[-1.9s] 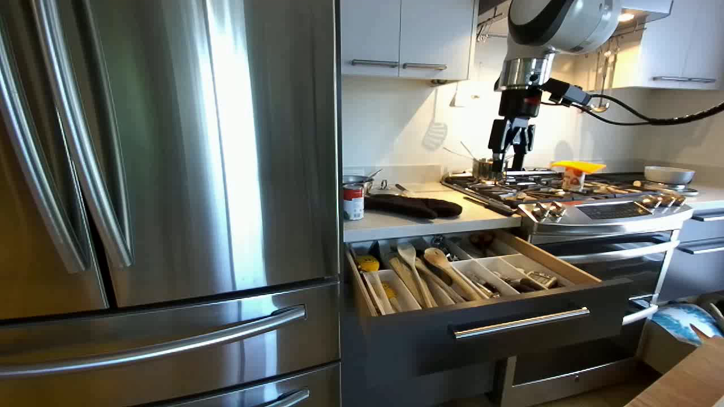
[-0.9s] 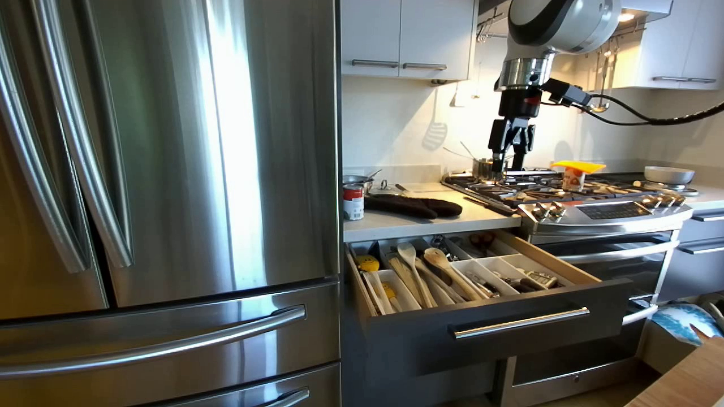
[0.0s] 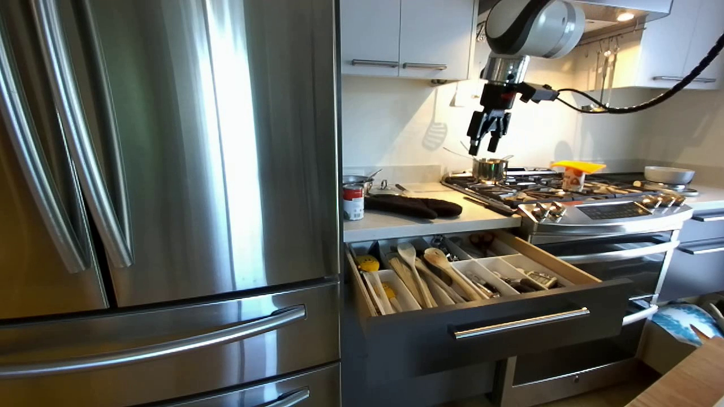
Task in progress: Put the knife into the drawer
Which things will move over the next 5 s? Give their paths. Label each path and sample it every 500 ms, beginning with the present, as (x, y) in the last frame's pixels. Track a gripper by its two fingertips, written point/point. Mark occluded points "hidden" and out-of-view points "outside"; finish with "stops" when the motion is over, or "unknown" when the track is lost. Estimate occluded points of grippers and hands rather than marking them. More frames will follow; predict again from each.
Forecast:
black-handled knife: (490, 207) (490, 207) (490, 207) (490, 207) (490, 207) (490, 207) (490, 207) (490, 207) (490, 207) (490, 206) (491, 191)
gripper: (491, 152)/(474, 156) (483, 151)/(464, 153) (490, 163)/(471, 164) (489, 163)/(469, 164) (497, 171)/(477, 173) (509, 187)/(488, 190) (512, 197)/(491, 200) (514, 204)/(496, 207) (513, 210)/(501, 212) (510, 212)/(502, 213) (506, 198)/(498, 199)

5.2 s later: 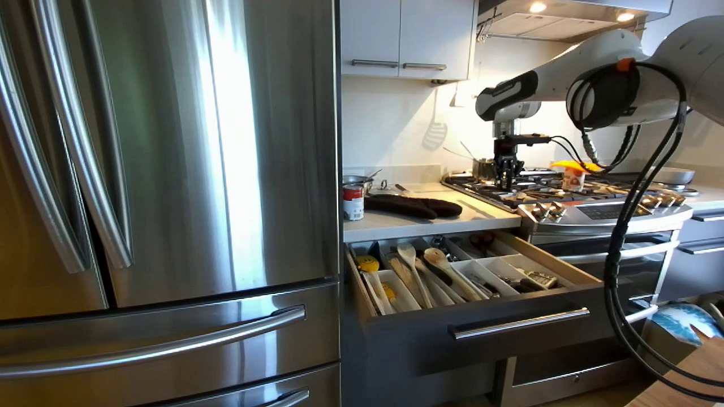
black-handled knife: (491, 184) (511, 175) (513, 183) (510, 204) (510, 226) (517, 241) (517, 241) (517, 244) (515, 258) (503, 264) (492, 271)
gripper: (510, 190)/(502, 191) (534, 179)/(526, 180) (537, 189)/(530, 190) (533, 210)/(526, 211) (544, 239)/(539, 241) (554, 251)/(551, 254) (554, 251)/(551, 254) (554, 254)/(551, 257) (554, 269)/(551, 272) (527, 276)/(522, 277) (518, 286)/(511, 287)

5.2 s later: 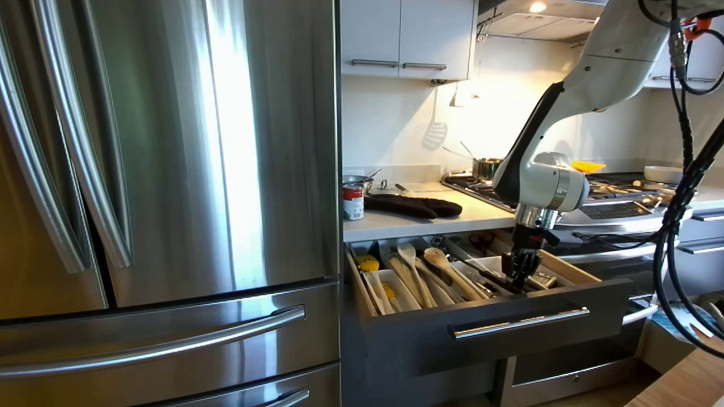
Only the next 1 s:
gripper: (516, 290)/(509, 291) (518, 278)/(502, 281) (528, 246)/(512, 253)

